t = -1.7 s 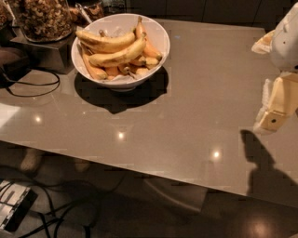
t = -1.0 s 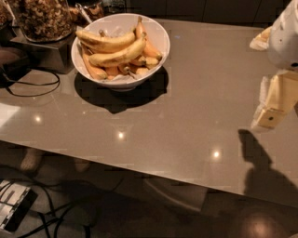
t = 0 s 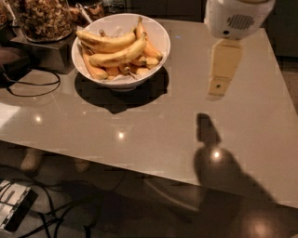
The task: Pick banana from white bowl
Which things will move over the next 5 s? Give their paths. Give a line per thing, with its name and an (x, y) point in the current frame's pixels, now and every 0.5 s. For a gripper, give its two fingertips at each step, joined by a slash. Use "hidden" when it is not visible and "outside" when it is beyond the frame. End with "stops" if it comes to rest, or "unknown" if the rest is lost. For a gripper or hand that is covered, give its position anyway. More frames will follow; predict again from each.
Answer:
robot gripper: (213, 99)/(209, 23) (202, 90)/(199, 17) (182, 75)/(179, 7) (170, 68)/(169, 5) (155, 64)/(155, 5) (140, 63)/(141, 9) (132, 60)/(133, 16) (128, 58)/(129, 21) (127, 59)/(128, 26) (127, 60)/(128, 30) (128, 62)/(129, 33)

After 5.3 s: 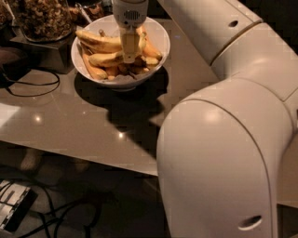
yellow banana: (121, 55) (120, 55) (121, 55) (122, 54) (123, 53) (126, 51) (135, 45) (134, 44) (132, 42) (131, 41) (127, 44)
robot gripper: (129, 63)/(129, 34) (130, 66)/(130, 37) (130, 66)/(129, 41) (129, 65)/(129, 45) (129, 64)/(129, 46) (131, 62)/(131, 44) (136, 57)/(136, 39) (133, 56)/(132, 38) (131, 55)/(130, 37) (130, 54)/(128, 36) (127, 58)/(124, 40)

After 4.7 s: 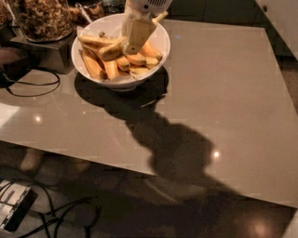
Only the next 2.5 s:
yellow banana: (130, 41) (125, 46) (120, 51) (114, 56) (104, 60) (96, 63)
robot gripper: (129, 53)/(128, 36) (125, 60)/(123, 41) (121, 66)/(118, 47) (116, 71)/(112, 51) (104, 75)/(101, 54) (95, 77)/(92, 56)

